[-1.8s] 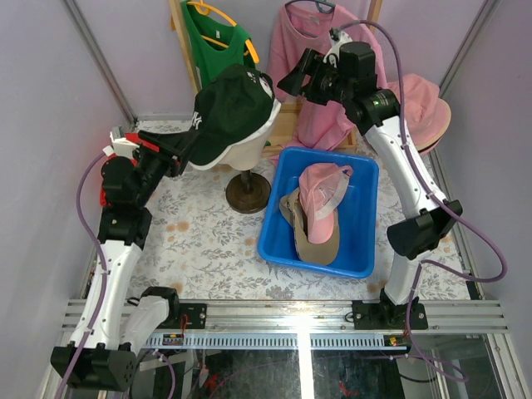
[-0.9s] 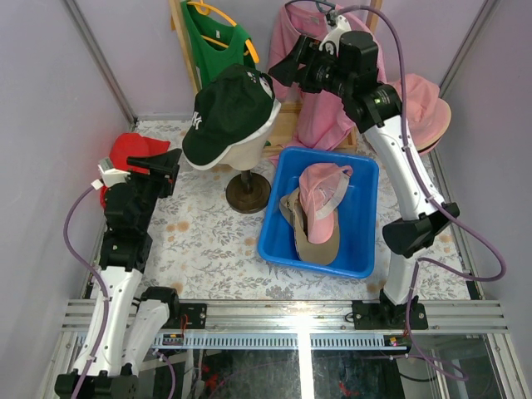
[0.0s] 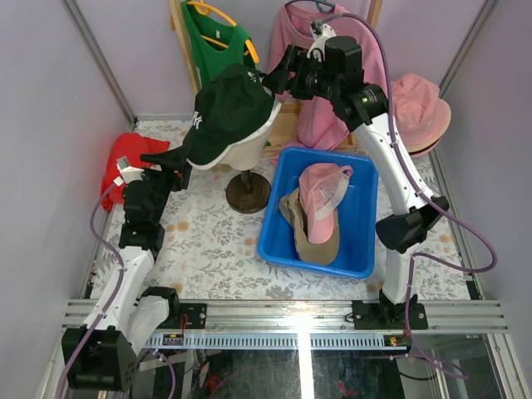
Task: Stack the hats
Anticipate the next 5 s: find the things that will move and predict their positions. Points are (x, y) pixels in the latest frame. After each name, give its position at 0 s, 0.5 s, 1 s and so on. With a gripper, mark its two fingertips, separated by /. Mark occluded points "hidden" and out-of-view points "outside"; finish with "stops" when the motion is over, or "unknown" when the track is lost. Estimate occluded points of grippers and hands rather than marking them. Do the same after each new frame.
dark green cap: (231, 113) (230, 112) (229, 108) (233, 100) (238, 93) (236, 103) (230, 108) (229, 109) (229, 111) stops
white cap: (235, 121) (235, 120) (235, 117) (238, 110) (241, 102) (238, 112) (235, 115) (233, 117) (233, 118) stops
robot's left gripper: (194, 158)/(192, 144) (194, 143)/(192, 140) (189, 135)/(188, 133) (181, 116)/(181, 116) (193, 102)/(193, 102) (194, 115)/(194, 115) (187, 122)/(186, 121) (184, 124)/(184, 124) (185, 126)/(185, 126) (185, 129)/(185, 129) (184, 136)/(183, 136)
robot's right gripper: (262, 81)/(281, 85) (262, 81)/(281, 85) (263, 81)/(281, 85) (270, 86)/(291, 91) (285, 81)/(306, 88) (285, 79)/(305, 86) (285, 70)/(306, 77) (274, 88)/(293, 96) (267, 93)/(285, 100) (268, 109)/(286, 114) (266, 111)/(283, 116)

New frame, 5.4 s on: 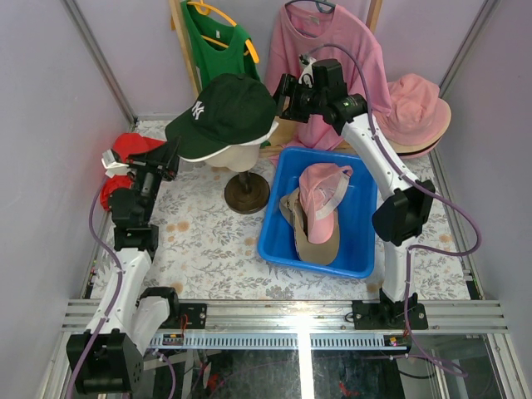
dark green cap: (225, 116) (227, 114) (230, 113) (231, 111) (231, 111) (231, 110) (231, 110) (235, 103) (239, 96) stops
white cap: (229, 123) (232, 121) (235, 120) (235, 118) (235, 118) (235, 117) (234, 117) (238, 110) (240, 104) stops
mannequin head on stand: (240, 151) (241, 150) (243, 150) (243, 149) (243, 149) (243, 149) (243, 149) (245, 144) (247, 140) stops
robot's left gripper: (183, 137)/(183, 137) (187, 136)/(185, 134) (190, 146)/(187, 138) (190, 145)/(186, 136) (189, 143)/(184, 133) (186, 130)/(183, 125) (185, 126)/(182, 121) (184, 132)/(179, 121) stops
robot's right gripper: (264, 111)/(281, 116) (270, 107)/(288, 113) (275, 100)/(293, 107) (275, 104)/(293, 111) (274, 105)/(291, 112) (271, 108)/(288, 115) (272, 109)/(290, 116) (288, 96)/(306, 105) (291, 95)/(309, 105) (285, 98)/(303, 109) (286, 96)/(305, 107)

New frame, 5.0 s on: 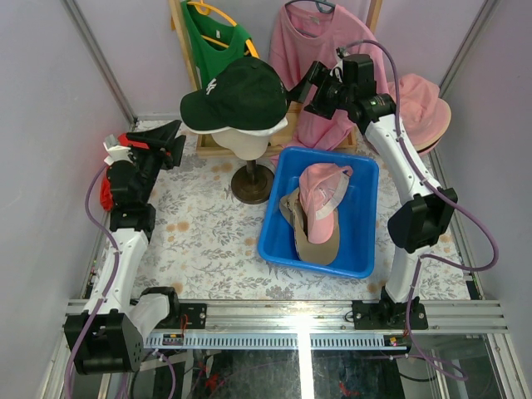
pink baseball cap: (322, 199) (322, 199) (322, 199) (322, 199) (325, 190) (332, 168) (339, 146) (317, 61) (287, 37) (273, 46) (262, 52)
robot's left gripper: (185, 132)/(180, 120) (185, 132)/(180, 120) (183, 132)/(180, 119) (198, 140)/(200, 129) (200, 147)/(205, 137) (201, 148)/(206, 138) (207, 142)/(211, 133) (228, 126)/(220, 112) (256, 109)/(237, 89) (244, 89)/(222, 69) (219, 65)/(219, 65)
robot's right gripper: (286, 96)/(305, 107) (291, 85)/(308, 98) (314, 105)/(334, 115) (312, 182)/(335, 186) (300, 187)/(321, 193) (315, 185)/(316, 185) (330, 138)/(331, 138) (323, 24)/(323, 24) (278, 13)/(278, 13) (274, 29)/(274, 29) (266, 47)/(266, 47)

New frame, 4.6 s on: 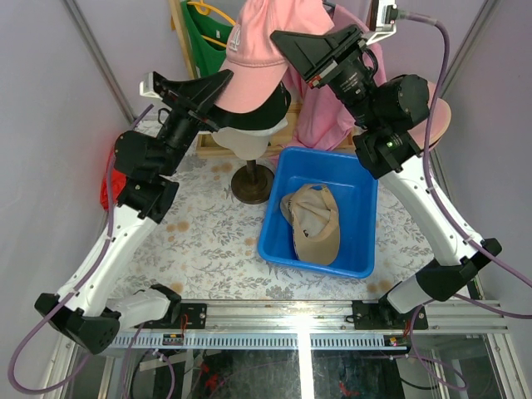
pink baseball cap: (270, 50) (259, 53) (244, 45) (233, 30) (246, 26) (261, 35) (252, 46) (246, 52) (243, 58) (242, 63) (243, 65)
robot's left gripper: (239, 78)/(230, 70) (217, 64)/(217, 64) (194, 43)/(194, 43) (197, 41)/(197, 41) (212, 28)/(212, 28) (229, 36)/(229, 36) (214, 51)/(214, 51) (209, 62)/(209, 62) (208, 73)/(208, 73) stops
robot's right gripper: (272, 33)/(272, 33) (264, 52)/(264, 52) (281, 47)/(285, 48) (289, 53)/(294, 55) (290, 64)/(300, 66) (282, 60)/(297, 63) (287, 65)/(305, 70) (290, 74)/(310, 79) (296, 75)/(317, 82) (302, 50)/(316, 60) (286, 54)/(296, 63)

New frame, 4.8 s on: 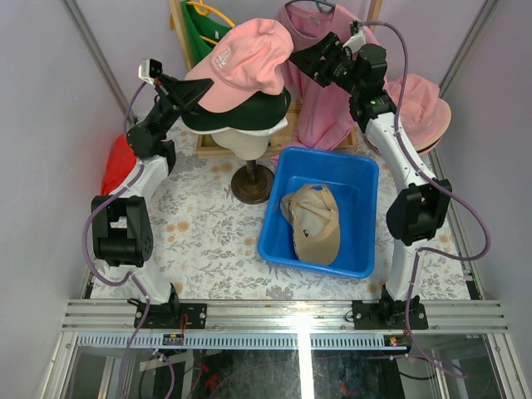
pink baseball cap: (243, 64) (243, 66) (243, 69) (243, 74) (241, 79) (238, 79) (238, 77) (236, 73) (233, 67) (236, 70) (243, 76)
robot's left gripper: (208, 77)/(208, 77) (208, 78)/(208, 78) (210, 81)/(210, 81) (210, 83)/(210, 83) (203, 91)/(203, 91) (190, 90)/(188, 89) (186, 88)/(186, 88) (182, 83)/(182, 83) (178, 78)/(178, 78) (184, 81)/(184, 81) (194, 86)/(194, 86)
robot's right gripper: (288, 55)/(299, 65) (278, 55)/(288, 64) (266, 68)/(278, 77) (270, 75)/(285, 83) (272, 78)/(288, 85) (273, 78)/(290, 85) (277, 78)/(295, 84) (279, 78)/(297, 84) (287, 72)/(306, 78) (288, 81)/(307, 88) (288, 75)/(307, 84)

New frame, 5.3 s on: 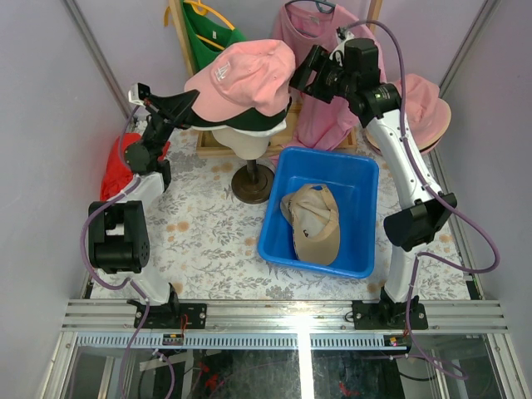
pink baseball cap: (244, 79) (245, 81) (243, 82) (242, 84) (241, 84) (240, 85) (239, 84) (237, 88) (235, 85) (235, 83) (234, 81)
robot's left gripper: (195, 88)/(195, 88) (195, 89)/(195, 89) (191, 85)/(188, 84) (187, 86)/(186, 86) (181, 87)/(181, 87) (181, 85)/(181, 85) (180, 82)/(180, 82) (181, 107)/(181, 107) (178, 107)/(178, 107) (174, 88)/(174, 88) (173, 88)/(173, 88)
robot's right gripper: (285, 81)/(302, 89) (288, 93)/(305, 100) (286, 95)/(304, 101) (287, 98)/(304, 104) (289, 102)/(307, 107) (290, 103)/(308, 107) (291, 103)/(309, 107) (289, 91)/(307, 96) (284, 91)/(301, 96) (289, 86)/(305, 92) (293, 84)/(309, 89)

